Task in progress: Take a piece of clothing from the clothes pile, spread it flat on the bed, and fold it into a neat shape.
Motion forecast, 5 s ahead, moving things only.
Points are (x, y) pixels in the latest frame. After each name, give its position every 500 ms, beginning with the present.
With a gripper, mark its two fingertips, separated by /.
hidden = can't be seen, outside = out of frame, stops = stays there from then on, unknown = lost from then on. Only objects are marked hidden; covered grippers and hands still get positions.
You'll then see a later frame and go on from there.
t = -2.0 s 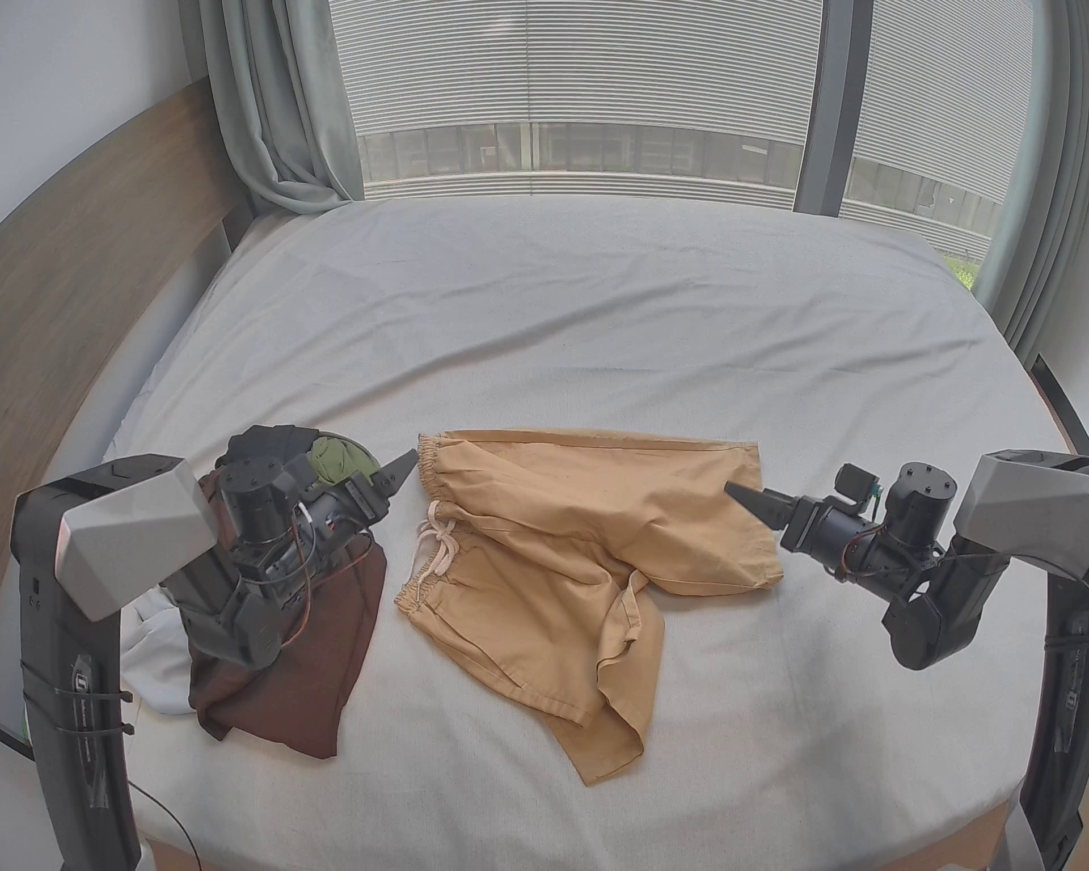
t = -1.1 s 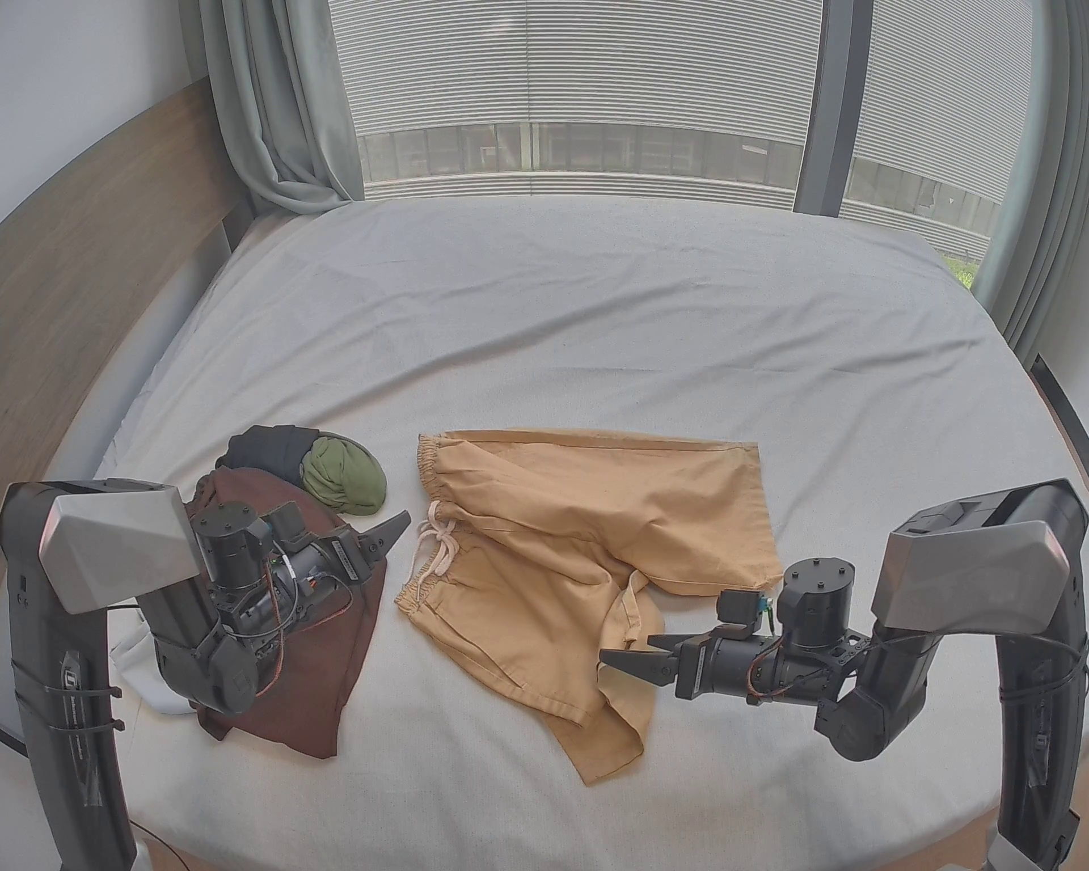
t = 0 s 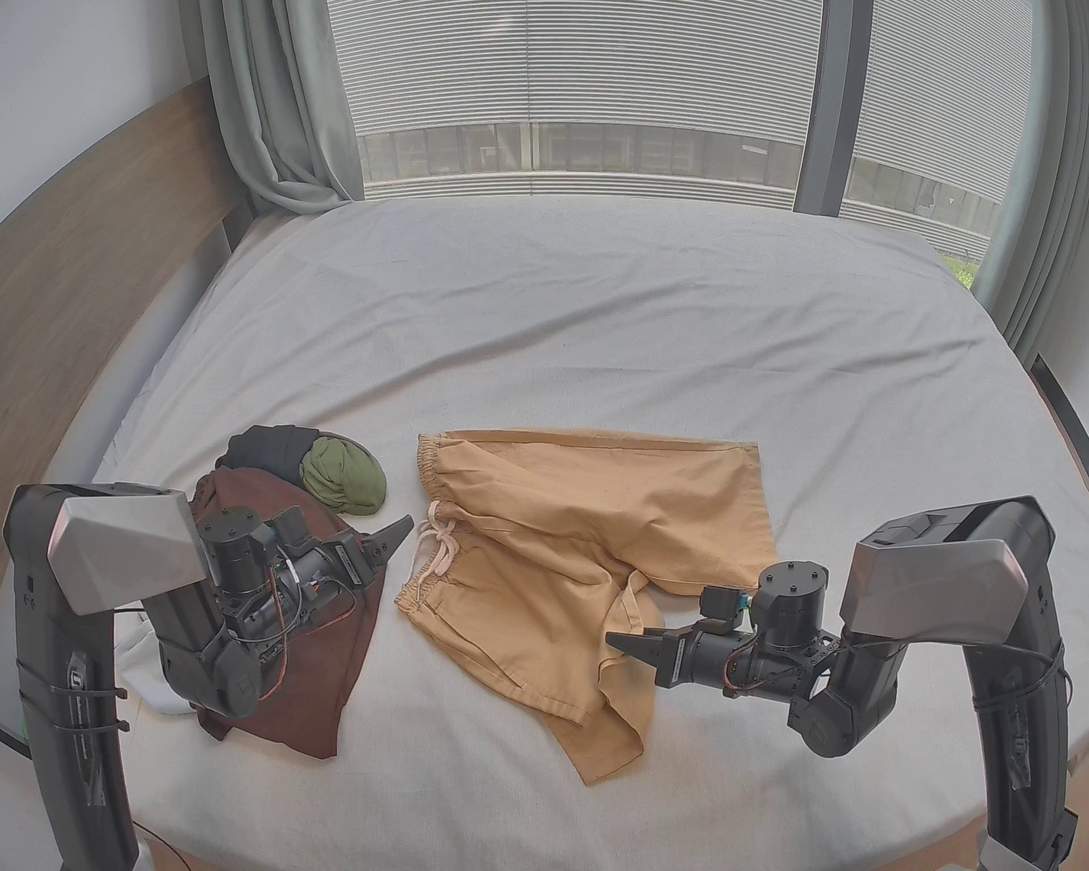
robot's left gripper: (353, 529)/(408, 520) (355, 534)/(410, 524) (356, 536)/(411, 527) (358, 545)/(413, 536) (364, 562)/(419, 553) (381, 586)/(434, 575) (395, 591)/(445, 575) (409, 594)/(443, 582) (423, 590)/(428, 588) stops
robot's right gripper: (610, 632)/(630, 627) (652, 621)/(654, 621) (751, 573)/(754, 573) (765, 576)/(768, 576) (752, 554)/(797, 551) (757, 533)/(803, 529) (756, 531)/(801, 527) (754, 531)/(800, 527) (739, 585)/(787, 576) (716, 689)/(766, 673) (699, 728)/(750, 710)

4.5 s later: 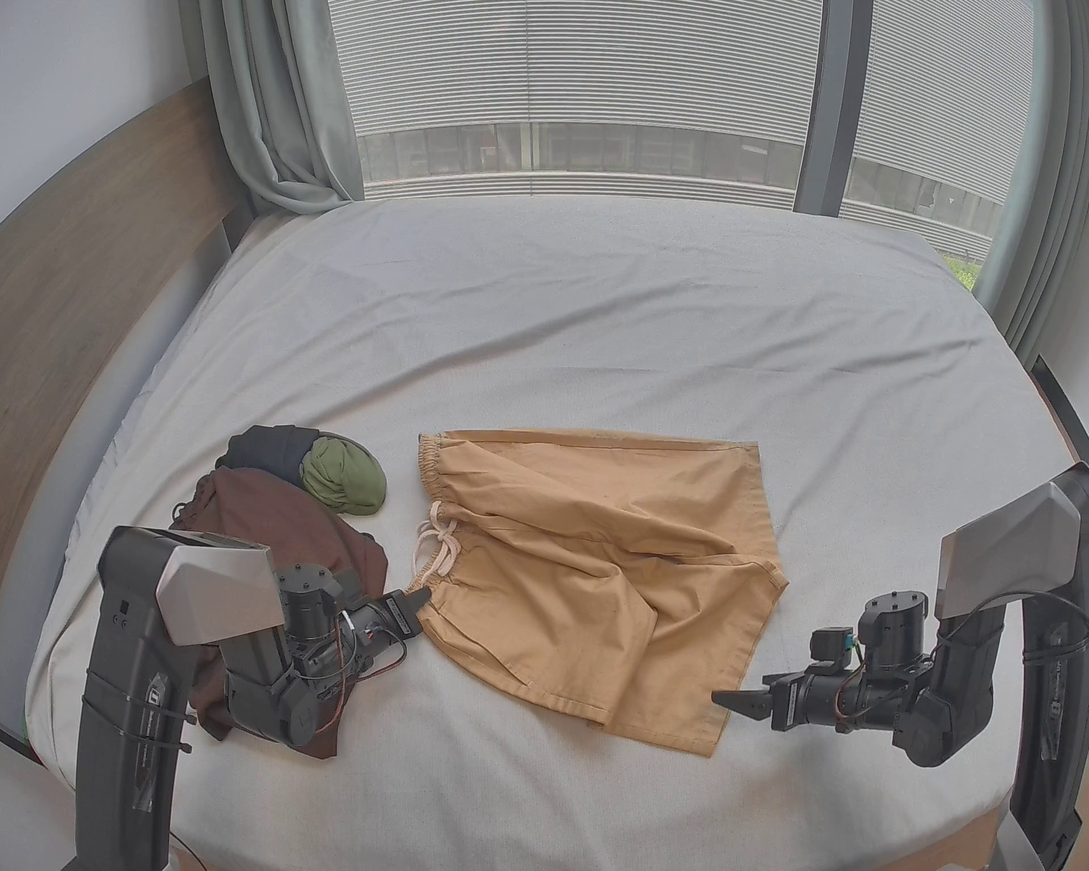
tan drawstring shorts: (594, 572) (594, 572) (594, 572) (594, 572) (594, 572) (595, 581) (595, 598) (594, 610) stops
robot's left gripper: (423, 591)/(428, 589) (423, 591)/(428, 589) (423, 590)/(428, 588) (423, 590)/(428, 589) (423, 591)/(428, 589) (415, 604)/(420, 602) (382, 641)/(388, 639) (376, 678)/(382, 677) (380, 683)/(386, 683) stops
robot's right gripper: (716, 689)/(766, 673) (699, 728)/(750, 710) (668, 744)/(720, 729) (664, 744)/(708, 731) (687, 738)/(690, 737) (702, 746)/(705, 745) (739, 758)/(742, 757) (760, 769)/(762, 768) (762, 770)/(765, 768) (731, 778)/(784, 762) (754, 767)/(764, 764)

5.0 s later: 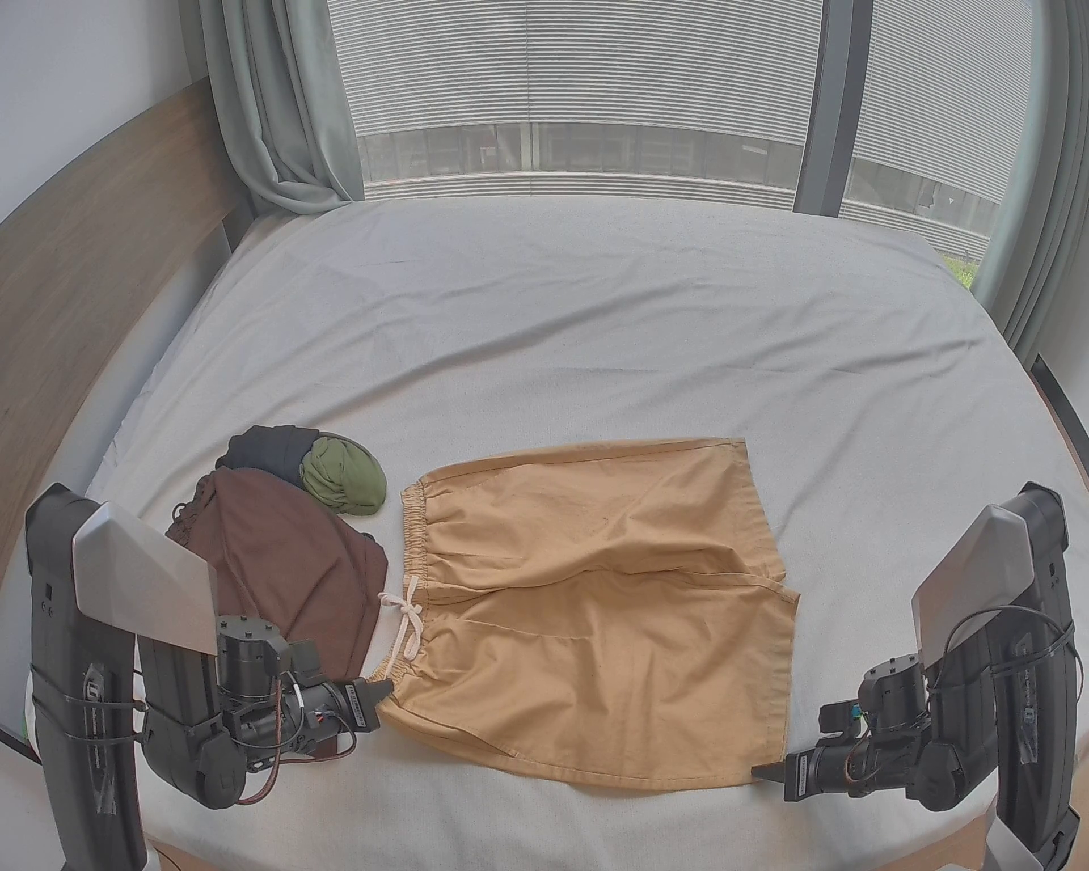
tan drawstring shorts: (594, 614) (591, 619) (588, 623) (588, 616) (589, 606) (589, 593) (590, 581) (590, 568) (595, 556) (598, 544) (603, 536)
robot's left gripper: (385, 684)/(391, 684) (382, 698)/(388, 698) (365, 716)/(371, 717) (372, 683)/(378, 683) (381, 646)/(387, 645) (379, 629)/(385, 628) (381, 618)/(387, 617) (390, 584)/(396, 582) (383, 559)/(388, 556) (385, 547)/(390, 544) (385, 541)/(390, 538)
robot's right gripper: (754, 767)/(764, 764) (765, 764)/(769, 763) (769, 773)/(772, 772) (773, 738)/(776, 737) (779, 698)/(782, 697) (785, 657)/(787, 656) (781, 606)/(784, 606) (789, 572)/(792, 571) (787, 533)/(789, 533) (783, 491)/(786, 492) (777, 456)/(779, 457)

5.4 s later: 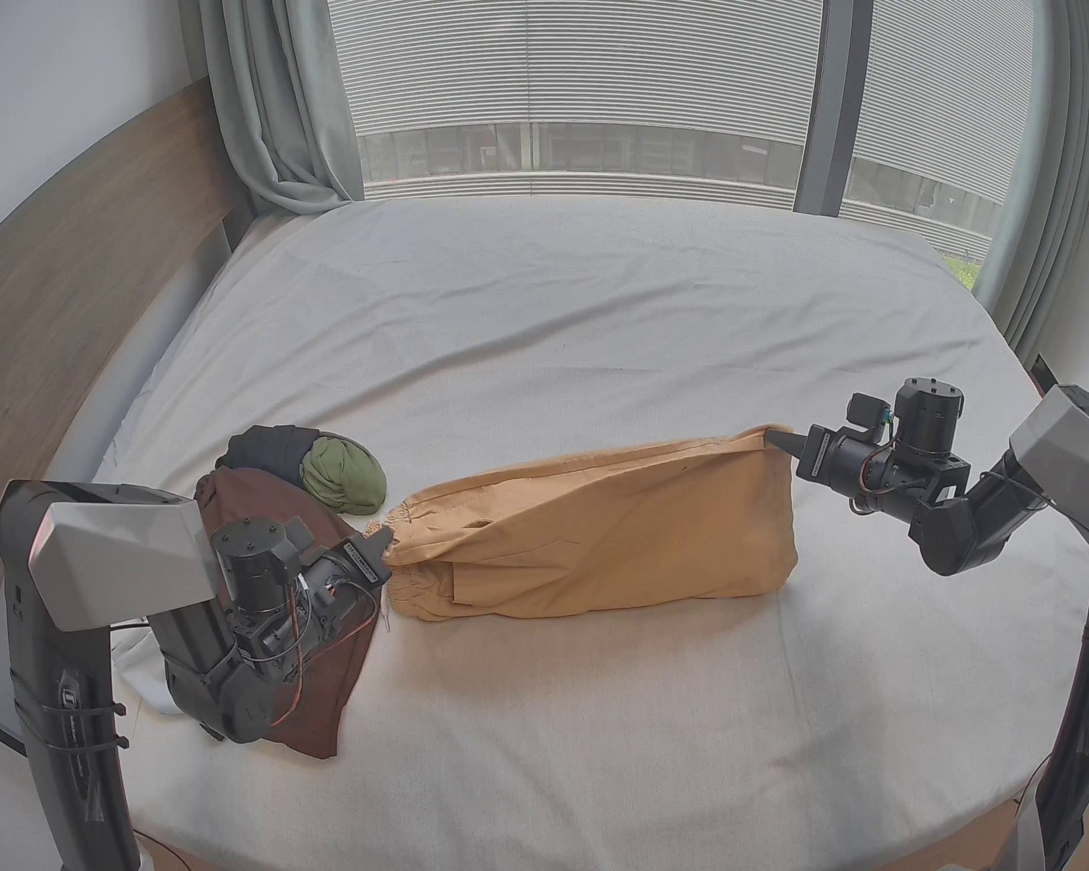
tan drawstring shorts: (604, 531) (604, 524) (603, 523) (603, 522) (602, 521) (602, 521) (585, 522) stops
robot's left gripper: (382, 533)/(387, 530) (381, 527)/(386, 523) (382, 521)/(387, 517) (377, 518)/(382, 515) (378, 514)/(383, 511) (384, 509)/(388, 506) (363, 519)/(393, 493) (346, 523)/(391, 484) (363, 532)/(412, 501) (341, 546)/(406, 543) (331, 546)/(397, 547)
robot's right gripper: (771, 431)/(774, 432) (764, 414)/(766, 415) (756, 407)/(759, 408) (757, 415)/(759, 415) (756, 409)/(758, 410) (750, 418)/(753, 419) (739, 405)/(758, 411) (722, 421)/(767, 435) (744, 483)/(788, 495) (755, 502)/(799, 513) (735, 525)/(783, 534)

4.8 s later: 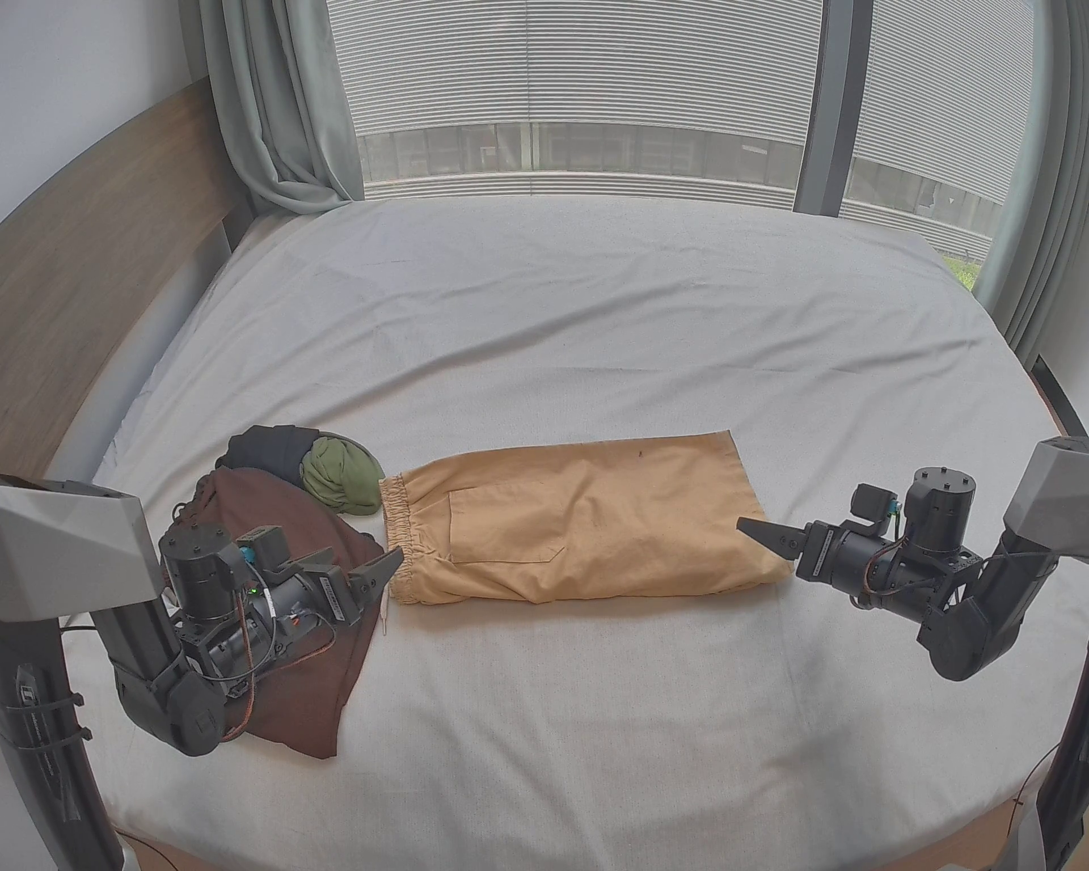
tan drawstring shorts: (582, 522) (582, 522) (582, 522) (582, 522) (582, 522) (583, 523) (585, 524) (600, 542) (620, 571) (635, 594) (636, 597)
robot's left gripper: (332, 549)/(399, 551) (333, 550)/(398, 552) (326, 553)/(391, 553) (326, 553)/(390, 553) (325, 552)/(390, 552) (323, 551)/(387, 551) (322, 552)/(385, 551) (320, 552)/(383, 551) (328, 554)/(389, 548) (341, 559)/(402, 552) (372, 564)/(429, 546)
robot's right gripper: (742, 519)/(787, 528) (719, 554)/(767, 562) (708, 571)/(752, 589) (702, 573)/(745, 593) (691, 553)/(732, 579) (675, 532)/(713, 564) (693, 550)/(696, 553) (714, 563)/(717, 565) (751, 629)/(755, 630) (750, 645)/(777, 653) (714, 703)/(772, 709)

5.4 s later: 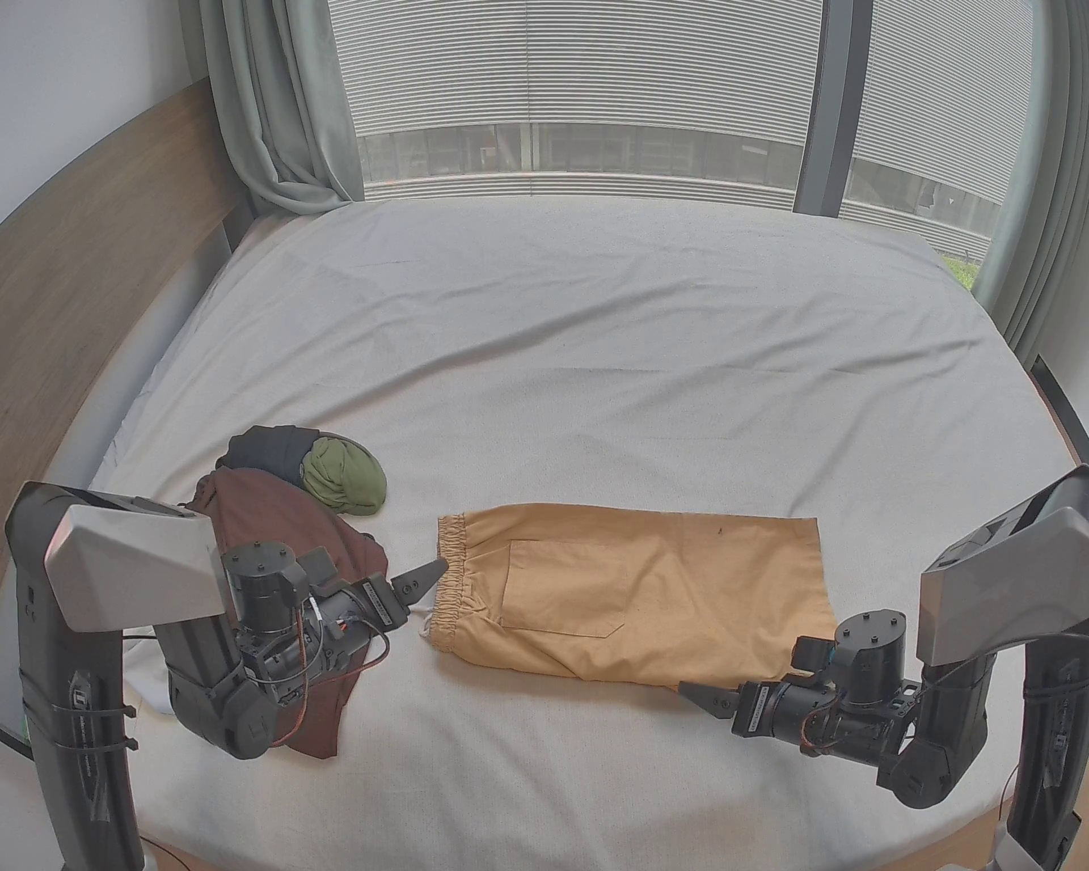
tan drawstring shorts: (636, 597) (636, 597) (636, 597) (636, 597) (636, 597) (633, 599) (613, 609) (594, 619) (584, 624) (575, 627) (572, 629)
robot's left gripper: (390, 584)/(443, 562) (413, 621)/(464, 594) (421, 641)/(472, 615) (437, 635)/(487, 610) (453, 614)/(501, 589) (464, 606)/(495, 589) (469, 596)/(477, 590) (432, 616)/(441, 610) (384, 616)/(393, 611) (365, 610)/(374, 606) (419, 601)/(430, 598)
robot's right gripper: (685, 683)/(744, 685) (684, 673)/(743, 676) (682, 673)/(742, 676) (684, 669)/(743, 673) (683, 668)/(742, 672) (683, 666)/(742, 670) (683, 666)/(742, 670) (687, 661)/(745, 666) (684, 670)/(743, 675) stops

